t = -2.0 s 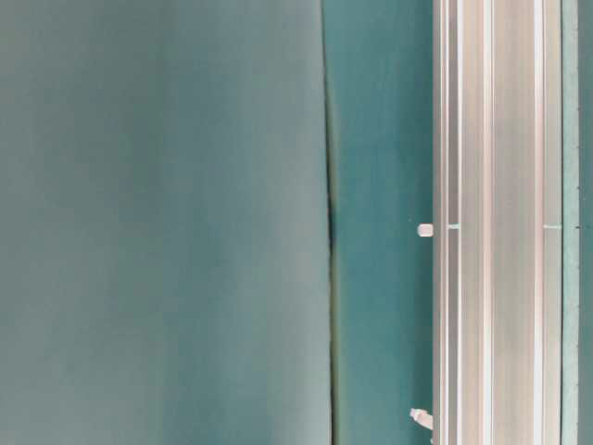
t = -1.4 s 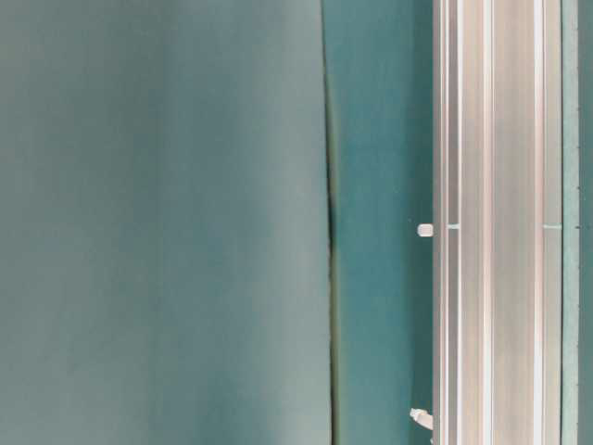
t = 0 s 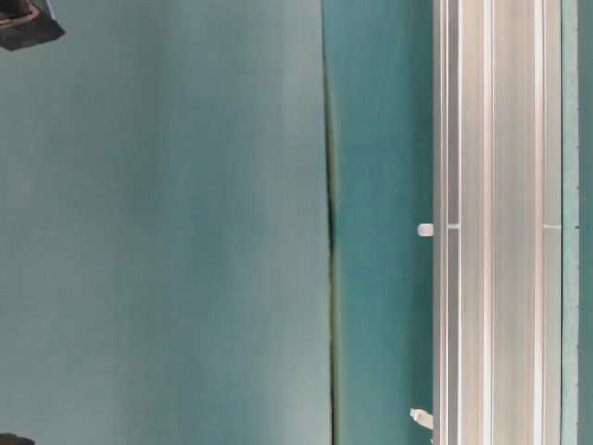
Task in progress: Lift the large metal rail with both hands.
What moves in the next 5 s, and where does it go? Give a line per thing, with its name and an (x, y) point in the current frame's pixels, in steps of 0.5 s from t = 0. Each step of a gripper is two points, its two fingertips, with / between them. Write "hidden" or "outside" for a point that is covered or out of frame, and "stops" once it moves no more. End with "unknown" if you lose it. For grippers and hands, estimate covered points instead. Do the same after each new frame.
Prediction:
large silver metal rail: (498, 225) (498, 225) (498, 225) (498, 225) (498, 225) (498, 225) (498, 225) (476, 224) (354, 218) (157, 219) (54, 221)

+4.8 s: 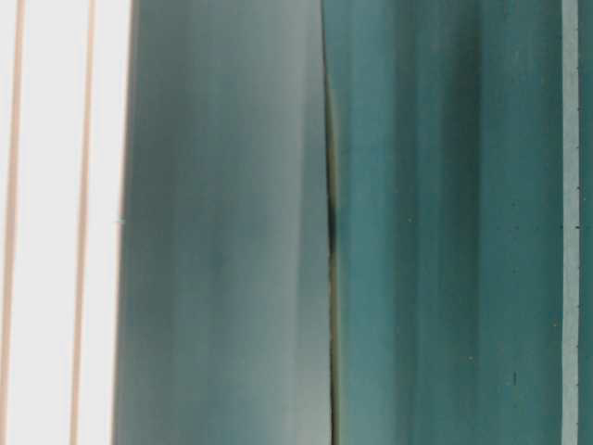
large silver metal rail: (54, 221) hidden hidden hidden hidden hidden (249, 221) (343, 223) (430, 226) (466, 229) (492, 229)
left gripper: outside outside outside outside outside outside (236, 443)/(232, 441) (331, 443)/(326, 442) (417, 443)/(413, 442) (450, 443)/(445, 442) (473, 443)/(468, 442)

